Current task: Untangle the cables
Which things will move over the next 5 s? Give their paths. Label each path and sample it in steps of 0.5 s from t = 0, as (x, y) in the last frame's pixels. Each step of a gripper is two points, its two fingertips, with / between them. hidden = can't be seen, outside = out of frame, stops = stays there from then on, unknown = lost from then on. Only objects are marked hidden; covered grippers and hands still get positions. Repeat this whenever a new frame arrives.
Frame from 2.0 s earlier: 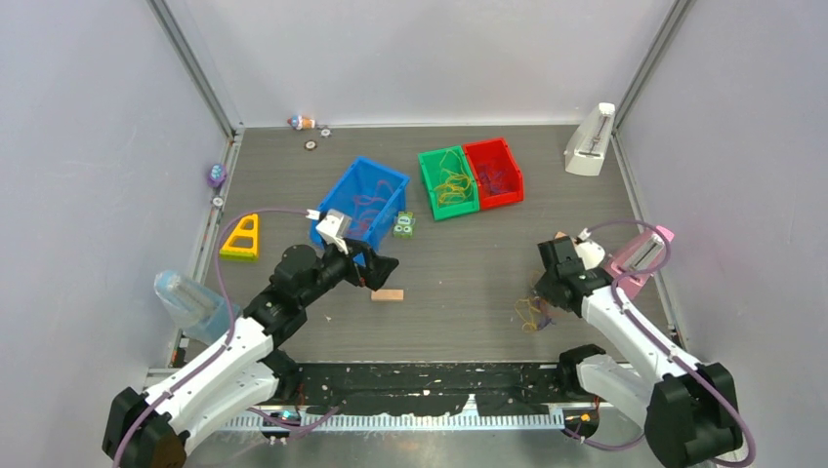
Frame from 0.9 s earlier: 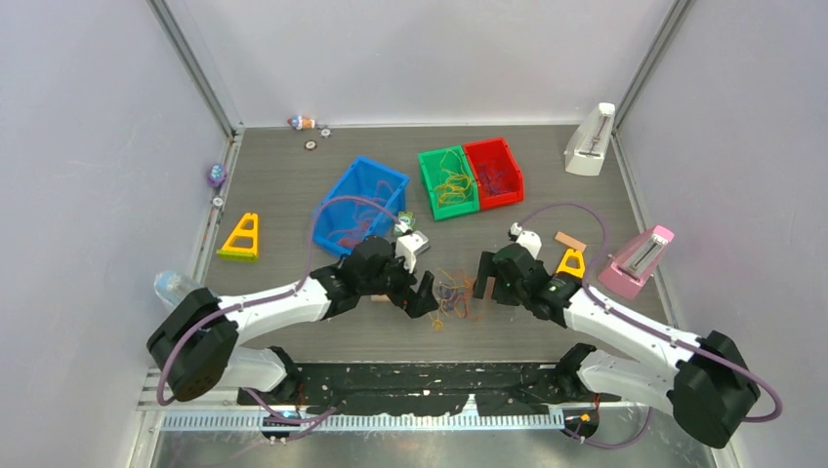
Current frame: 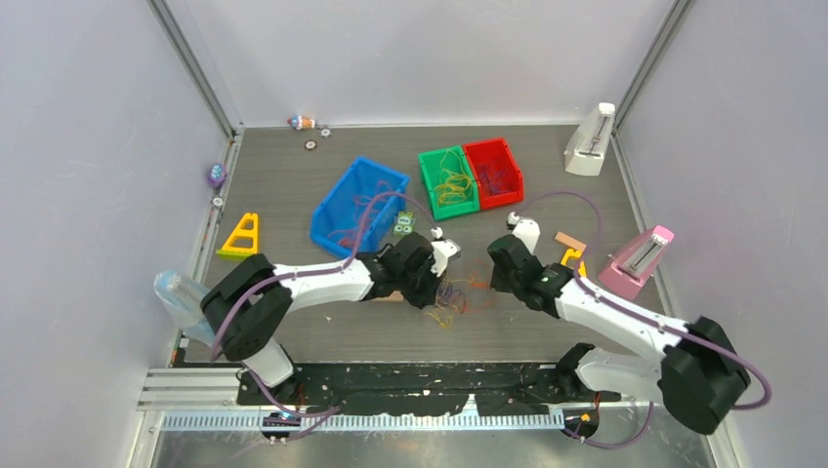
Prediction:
orange cable: (468, 292) (512, 275) (602, 250) (572, 234) (463, 237) (384, 206) (360, 210) (356, 220) stops
yellow cable: (444, 306) (436, 280) (426, 272) (420, 269) (417, 268) (417, 268) (417, 268) (416, 268) (416, 270) (415, 275) (417, 281)
purple cable: (449, 299) (433, 281) (425, 276) (423, 277) (419, 277) stops
robot's left gripper: (434, 300)/(434, 301) (409, 281)/(410, 281) (402, 284)/(403, 284) (396, 266)/(418, 280) (315, 235)/(354, 236) (280, 240)/(320, 232) (278, 240)/(319, 234) (332, 257)/(366, 260) (376, 270)/(400, 279) (391, 260)/(412, 270) (400, 269)/(418, 279)
robot's right gripper: (497, 275)/(499, 275) (599, 248)/(601, 249) (690, 237)/(692, 238) (595, 201)/(597, 201) (467, 193)/(468, 193) (376, 154)/(377, 153) (338, 160)/(367, 153) (389, 211)/(417, 203) (431, 264)/(454, 258) (420, 280)/(436, 276) (425, 275)/(426, 275)

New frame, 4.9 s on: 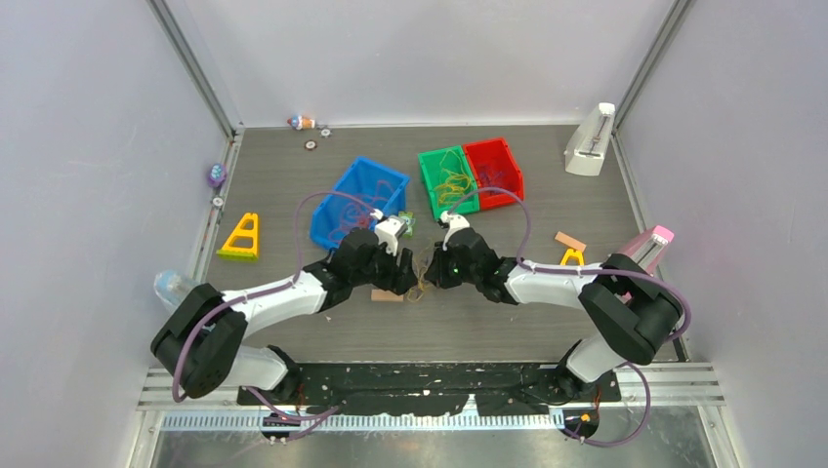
yellow cable: (417, 281) (417, 282) (421, 281) (446, 267) (482, 261) (499, 268) (512, 281) (518, 292) (506, 292) (494, 292) (476, 286)
purple cable: (418, 282) (419, 283) (423, 287) (466, 280) (520, 281) (530, 296) (531, 296) (529, 292) (516, 287) (506, 297) (506, 290)
robot's left gripper: (399, 269)/(417, 279) (404, 266)/(422, 275) (418, 268)/(419, 269) (388, 259)/(389, 259) (341, 249)/(342, 249) (383, 266)/(417, 276) (448, 276)/(480, 277) (499, 276)/(520, 272) (490, 285)/(490, 285) (480, 297)/(480, 297) (449, 296)/(450, 296)
robot's right gripper: (426, 275)/(427, 275) (425, 275)/(426, 275) (431, 279)/(432, 278) (490, 277)/(492, 277) (527, 272)/(543, 278) (519, 272)/(552, 283) (524, 275)/(548, 287) (527, 274)/(550, 287) (531, 267)/(562, 279) (503, 289)/(537, 299) (517, 288)/(519, 289)

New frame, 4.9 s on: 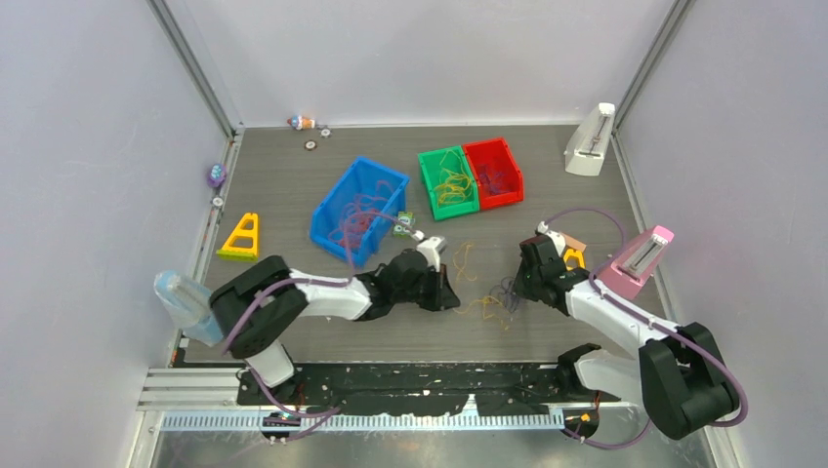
yellow cable: (480, 287) (438, 278) (331, 246) (284, 238) (277, 243) (361, 207) (414, 207) (457, 209) (459, 214) stops
purple cable: (506, 295) (509, 251) (531, 226) (526, 202) (501, 179) (494, 190) (499, 219) (502, 238) stops
green bin: (448, 182) (448, 182) (448, 182) (448, 182) (448, 182) (450, 187) (455, 202) (459, 212) stops
red bin: (494, 173) (494, 173) (494, 173) (494, 173) (494, 173) (496, 184) (502, 213) (506, 233) stops
robot's left gripper: (458, 299)/(459, 299) (390, 294)/(391, 294) (294, 260)/(295, 260) (220, 244)/(221, 244) (266, 217)/(267, 217) (341, 159)/(342, 160) (415, 148)/(416, 148) (449, 151)/(450, 151) (464, 161)/(465, 161) (466, 149)/(466, 150) (466, 148)/(467, 149)
robot's right gripper: (516, 288)/(517, 288) (538, 242)/(539, 242) (560, 204)/(561, 205) (558, 184)/(560, 185) (529, 153)/(531, 154) (490, 161)/(492, 161) (494, 219)/(495, 219) (491, 237)/(509, 238) (493, 215)/(526, 216) (470, 199)/(498, 193) (471, 193)/(473, 193)

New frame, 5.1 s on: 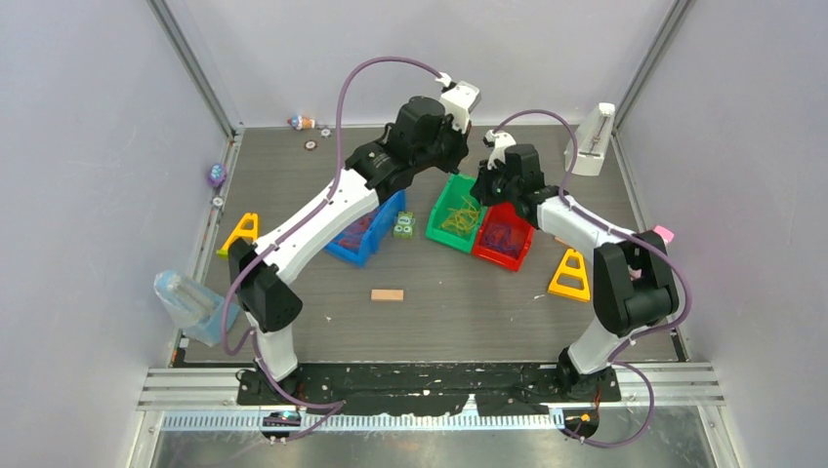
yellow cable: (459, 217) (461, 220) (462, 221) (462, 221) (463, 220) (463, 219) (450, 207) (437, 198) stops
purple cable: (502, 238) (503, 239) (503, 239) (503, 239) (503, 238) (503, 237) (489, 223) (482, 208) stops
green bin: (459, 212) (462, 213) (462, 213) (463, 215) (464, 215) (464, 215) (451, 202) (438, 193) stops
red bin: (506, 233) (508, 234) (508, 234) (510, 234) (511, 232) (511, 230) (497, 214) (486, 200) stops
robot's left gripper: (467, 149)/(468, 150) (470, 194)/(471, 194) (464, 208)/(465, 208) (467, 220)/(468, 220) (460, 218)/(472, 221) (444, 190)/(470, 197) (383, 217)/(413, 227) (315, 245)/(355, 248) (295, 266)/(334, 264) (266, 256)/(305, 250) (269, 232)/(307, 229)
robot's right gripper: (472, 192)/(474, 192) (469, 198)/(480, 196) (479, 182)/(509, 180) (499, 195)/(532, 197) (524, 235)/(557, 247) (514, 247)/(543, 260) (487, 214)/(515, 228) (495, 197)/(526, 202) (524, 236)/(559, 237) (534, 239)/(571, 242) (539, 227)/(576, 230)

